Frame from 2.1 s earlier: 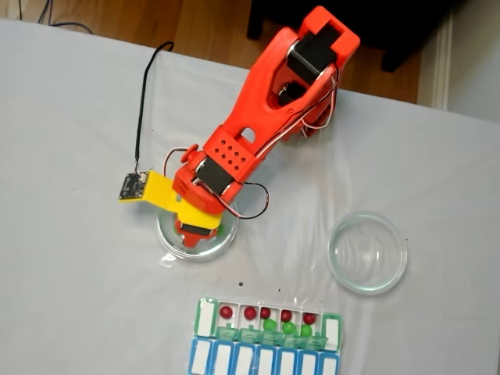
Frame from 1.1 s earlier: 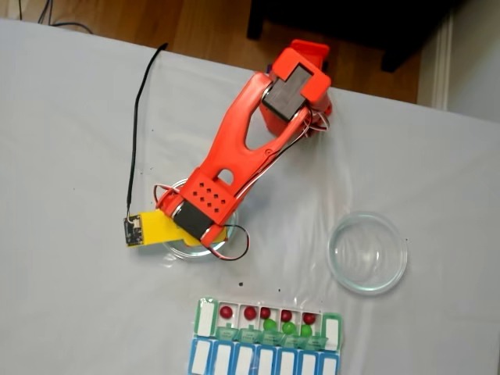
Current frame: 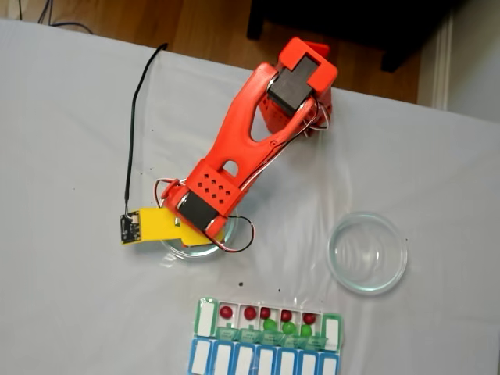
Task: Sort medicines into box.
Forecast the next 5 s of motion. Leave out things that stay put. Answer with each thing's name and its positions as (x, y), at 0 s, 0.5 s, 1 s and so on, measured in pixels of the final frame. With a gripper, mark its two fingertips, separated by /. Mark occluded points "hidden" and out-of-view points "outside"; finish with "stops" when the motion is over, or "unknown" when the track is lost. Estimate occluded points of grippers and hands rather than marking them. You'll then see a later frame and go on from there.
robot gripper: (203, 240)/(203, 219) (202, 242)/(202, 219) (202, 245)/(201, 220) (201, 247)/(200, 220) (199, 245)/(198, 219) (199, 244)/(198, 218) (199, 239)/(198, 216) (199, 233)/(198, 215) (199, 227)/(198, 214) (199, 226)/(198, 214) (193, 221)/(193, 209)

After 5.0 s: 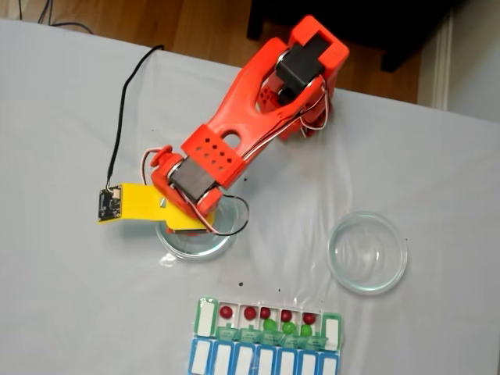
robot gripper: (193, 221)/(193, 209) (234, 261)/(234, 249) (255, 295)/(254, 284) (254, 309)/(254, 297) (249, 324)/(249, 312) (250, 327)/(250, 316) (251, 328)/(251, 316) (252, 331)/(252, 314) (251, 321)/(250, 305) (203, 259)/(202, 243) (208, 220)/(206, 205)

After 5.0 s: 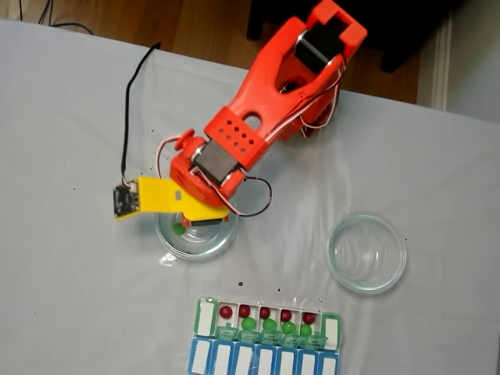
robot gripper: (208, 220)/(206, 205) (211, 226)/(207, 212) (209, 229)/(205, 216) (207, 238)/(201, 224) (197, 246)/(188, 223) (193, 249)/(183, 223) (192, 248)/(180, 223) (189, 248)/(178, 224) (185, 246)/(175, 227) (183, 243)/(175, 229) (199, 224)/(193, 212)

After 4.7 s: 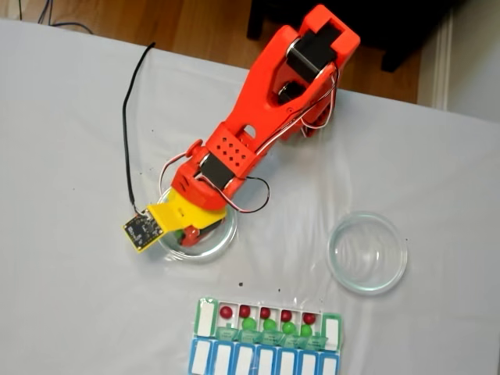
robot gripper: (184, 241)/(176, 227) (209, 213)/(204, 202) (212, 237)/(208, 226) (224, 272)/(221, 260) (236, 306)/(233, 295) (234, 319)/(232, 307) (233, 321)/(230, 309) (230, 326)/(227, 314) (230, 327)/(228, 315) (230, 327)/(228, 315) (230, 338)/(227, 316)

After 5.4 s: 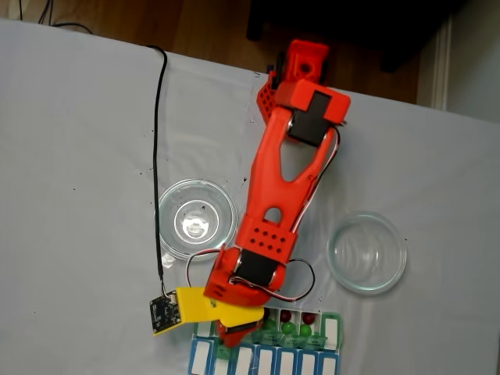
robot gripper: (230, 346)/(227, 316) (234, 324)/(231, 312) (240, 316)/(238, 306) (269, 313)/(267, 305) (332, 333)/(330, 327) (336, 352)/(334, 346) (335, 361)/(334, 355) (328, 352)/(327, 345) (324, 335)/(322, 329) (318, 325)/(317, 319) (316, 319)/(314, 313)

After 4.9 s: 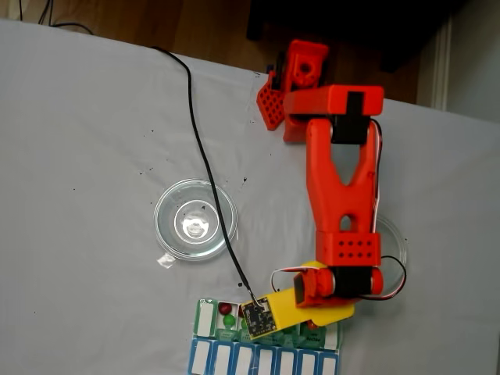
robot gripper: (314, 317)/(312, 311) (322, 327)/(321, 321) (325, 337)/(323, 331) (320, 337)/(319, 331) (319, 330)/(317, 324) (325, 335)/(323, 328) (321, 336)/(320, 330) (314, 336)/(313, 330) (308, 337)/(306, 330) (309, 332)/(307, 326) (310, 326)/(309, 320)

